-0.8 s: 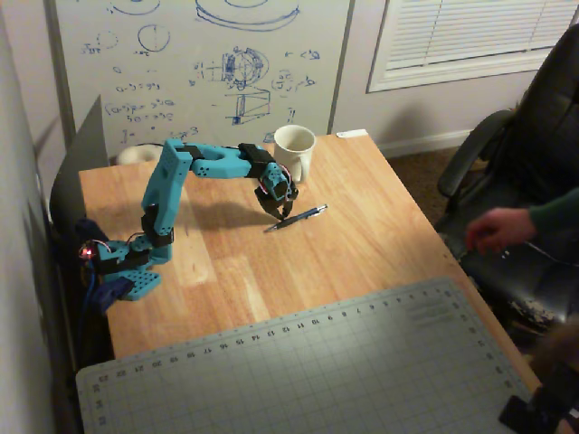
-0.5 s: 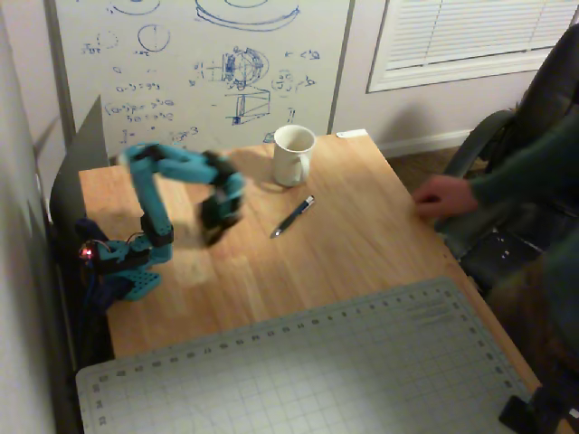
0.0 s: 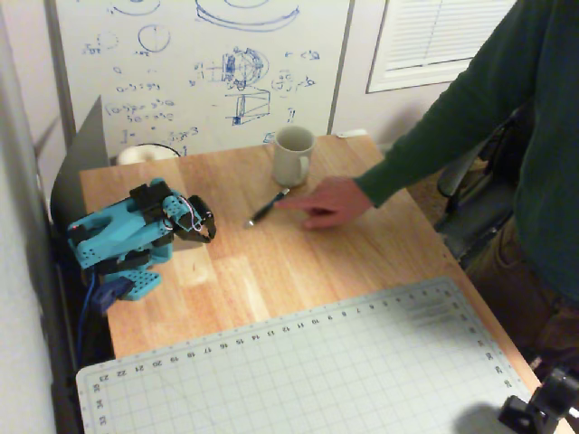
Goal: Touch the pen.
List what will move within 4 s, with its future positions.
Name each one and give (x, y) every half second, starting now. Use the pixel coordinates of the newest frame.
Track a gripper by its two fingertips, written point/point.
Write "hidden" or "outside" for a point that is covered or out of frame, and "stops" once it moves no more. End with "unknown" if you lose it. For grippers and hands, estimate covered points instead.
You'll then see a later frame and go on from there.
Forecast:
robot gripper: (209, 242)/(213, 239) (208, 242)/(213, 239) (208, 242)/(213, 239) (210, 241)/(214, 238) (232, 219)/(234, 215) (249, 195)/(252, 191) (251, 200)/(255, 196) (253, 205)/(257, 202) (254, 209)/(259, 206)

